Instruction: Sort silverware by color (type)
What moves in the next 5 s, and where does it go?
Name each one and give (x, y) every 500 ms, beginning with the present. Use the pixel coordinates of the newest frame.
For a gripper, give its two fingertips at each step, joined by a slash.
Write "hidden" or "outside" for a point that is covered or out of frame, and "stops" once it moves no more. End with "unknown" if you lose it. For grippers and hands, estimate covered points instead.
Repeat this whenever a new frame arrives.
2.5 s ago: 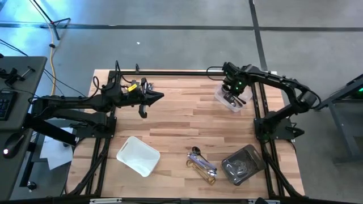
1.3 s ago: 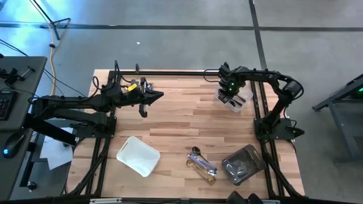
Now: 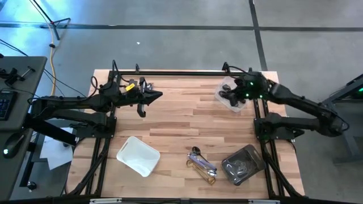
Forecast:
robot's right gripper: (222, 96)/(224, 94) (203, 100)/(204, 95) (199, 98)/(199, 98) (199, 98)/(199, 98) (199, 98)/(199, 98) (199, 99)/(199, 99) (199, 99)/(199, 99) (196, 106)/(196, 106) (200, 137)/(200, 137) (204, 161)/(204, 161) (203, 160)/(203, 160)

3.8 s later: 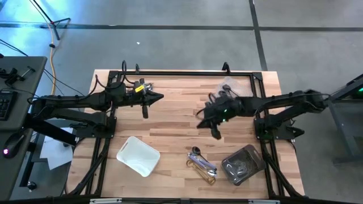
robot's right gripper: (198, 128)/(198, 128) (201, 153)/(201, 153) (200, 160)/(200, 160) (205, 157)/(205, 157) (201, 154)/(201, 154) (201, 156)/(205, 155) (202, 157)/(206, 156) (202, 157)/(207, 155) (206, 155)/(208, 154) (207, 154)/(207, 154) (207, 147)/(207, 147)

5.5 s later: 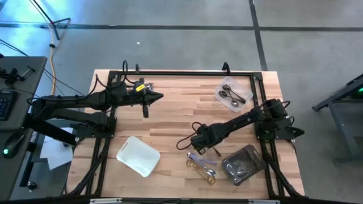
black spoon: (212, 147) (222, 137) (214, 125) (200, 104) (200, 99) (199, 95) (198, 96) (196, 97) stops
robot's left gripper: (164, 95)/(164, 95) (158, 110)/(158, 110) (159, 98)/(159, 98) (168, 93)/(168, 93) (170, 96)/(170, 96) (170, 96)/(170, 96) (170, 97)/(170, 97) (170, 97)/(170, 97) (172, 93)/(172, 97) (181, 97)/(180, 104) (166, 99)/(166, 100)
robot's right gripper: (209, 141)/(209, 141) (219, 133)/(219, 133) (211, 122)/(211, 122) (199, 102)/(199, 102) (198, 95)/(198, 95) (198, 95)/(198, 95) (198, 97)/(198, 97) (198, 97)/(198, 97) (193, 99)/(193, 99) (189, 100)/(189, 100) (195, 100)/(195, 100)

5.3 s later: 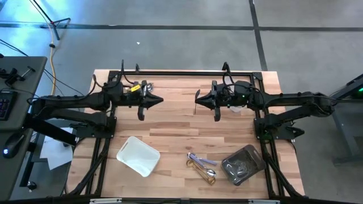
black spoon: (196, 100) (196, 98) (215, 91) (229, 90) (232, 96) (232, 98) (232, 98) (232, 98) (231, 98) hidden hidden
robot's right gripper: (195, 101)/(195, 101) (195, 101)/(195, 101) (211, 75)/(211, 75) (234, 87)/(234, 87) (232, 94)/(232, 94) (231, 97)/(231, 96) (231, 96)/(231, 96) (230, 97)/(233, 95) (226, 89)/(229, 86) (200, 92)/(201, 88) (188, 99)/(189, 93)

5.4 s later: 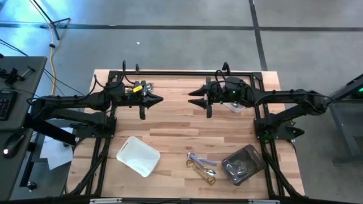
robot's left gripper: (163, 99)/(163, 99) (163, 99)/(163, 99) (163, 99)/(163, 99) (163, 99)/(163, 99) (164, 98)/(164, 98) (164, 100)/(164, 100) (163, 99)/(163, 99) (163, 99)/(163, 99) (164, 93)/(165, 94) (145, 84)/(149, 86) (141, 89)/(145, 92)
robot's right gripper: (189, 100)/(189, 95) (189, 98)/(189, 97) (192, 104)/(192, 104) (200, 105)/(200, 105) (203, 100)/(203, 100) (194, 102)/(194, 102) stops

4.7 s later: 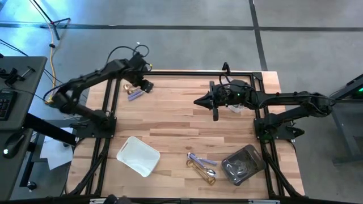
purple-handled spoon: (141, 93) (141, 93) (141, 93) (141, 93) (144, 94) (150, 91) (160, 96) (161, 103) stops
robot's left gripper: (143, 86)/(147, 88) (141, 91)/(145, 94) (141, 91)/(144, 95) (143, 92)/(144, 93) (145, 95)/(145, 95) (155, 86)/(155, 86) (160, 97)/(160, 97) (161, 101)/(161, 101) stops

